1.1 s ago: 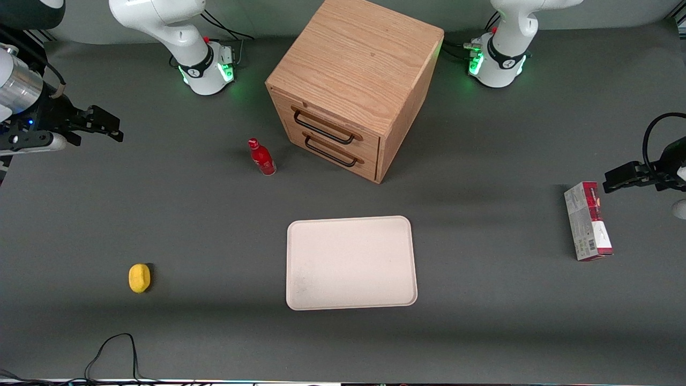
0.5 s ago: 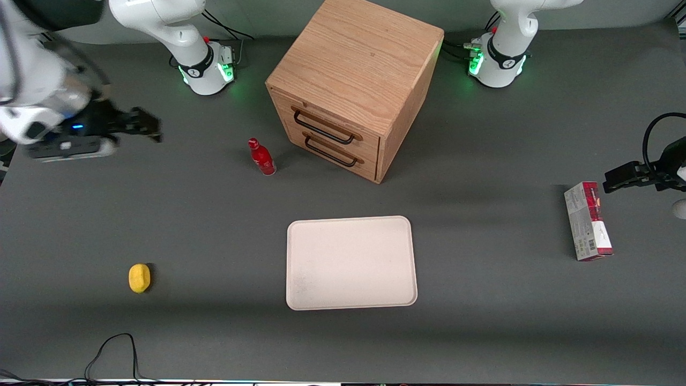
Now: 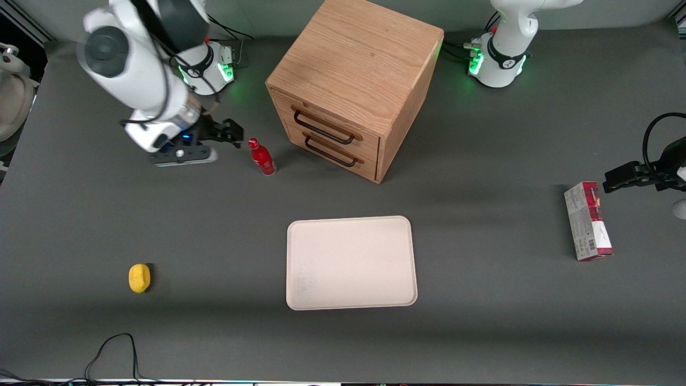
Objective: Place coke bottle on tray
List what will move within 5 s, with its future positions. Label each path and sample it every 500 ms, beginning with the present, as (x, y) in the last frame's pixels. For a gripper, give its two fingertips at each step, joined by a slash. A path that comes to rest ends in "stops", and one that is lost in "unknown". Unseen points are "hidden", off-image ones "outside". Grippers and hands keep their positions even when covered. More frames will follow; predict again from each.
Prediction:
red coke bottle: (262, 158) (262, 158) (262, 158) (262, 158) (262, 161) (262, 166) (271, 206) (281, 247) (290, 276) (299, 276) (300, 275)
gripper: (202, 148)/(237, 145) (228, 142)/(258, 141) (237, 142)/(266, 141) (246, 145)/(264, 144) (251, 148)/(261, 148) (242, 146)/(254, 146) (235, 189)/(249, 189) (260, 248)/(272, 247) (279, 267)/(290, 266) (280, 269)/(300, 268) (254, 251)/(290, 250)

